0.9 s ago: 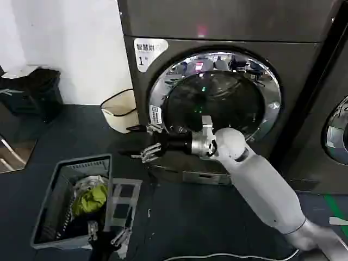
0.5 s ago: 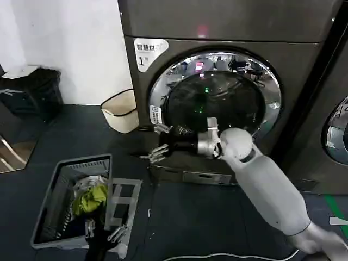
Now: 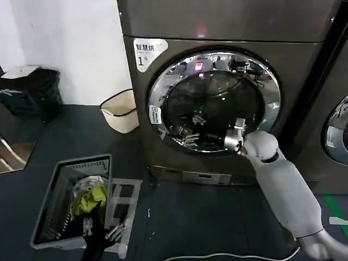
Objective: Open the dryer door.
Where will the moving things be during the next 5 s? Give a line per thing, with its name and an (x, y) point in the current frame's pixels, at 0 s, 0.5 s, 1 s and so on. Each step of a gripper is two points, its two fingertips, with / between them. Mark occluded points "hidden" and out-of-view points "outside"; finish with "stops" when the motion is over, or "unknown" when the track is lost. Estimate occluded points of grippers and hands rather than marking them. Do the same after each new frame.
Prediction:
round glass dryer door: (214, 102) (214, 102) (214, 102) (214, 106) (216, 117) (223, 128) (227, 135) (234, 142) (274, 161) (315, 163) (335, 153)
left gripper: (100, 201)/(127, 209) (96, 201)/(123, 209) (91, 200)/(119, 203) (81, 192)/(108, 193) (85, 169)/(107, 173) (112, 148)/(129, 156) (154, 145)/(167, 159) (197, 147)/(207, 167) (238, 155)/(250, 175) (283, 156)/(298, 180) (308, 143)/(326, 166)
right gripper: (178, 117)/(166, 135) (170, 116)/(158, 132) (162, 111)/(151, 125) (161, 123)/(150, 139) (170, 150)/(167, 171) (197, 165)/(199, 194) outside outside outside outside outside

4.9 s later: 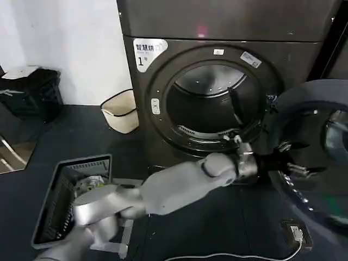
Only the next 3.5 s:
round glass dryer door: (334, 155) (338, 145) stops
left gripper: (309, 145)/(326, 169) (306, 132)/(325, 157) (245, 128)/(262, 150) (170, 146)/(186, 164) (114, 164)/(125, 183) (77, 180)/(81, 203) (66, 185)/(66, 210) (55, 191)/(52, 217)

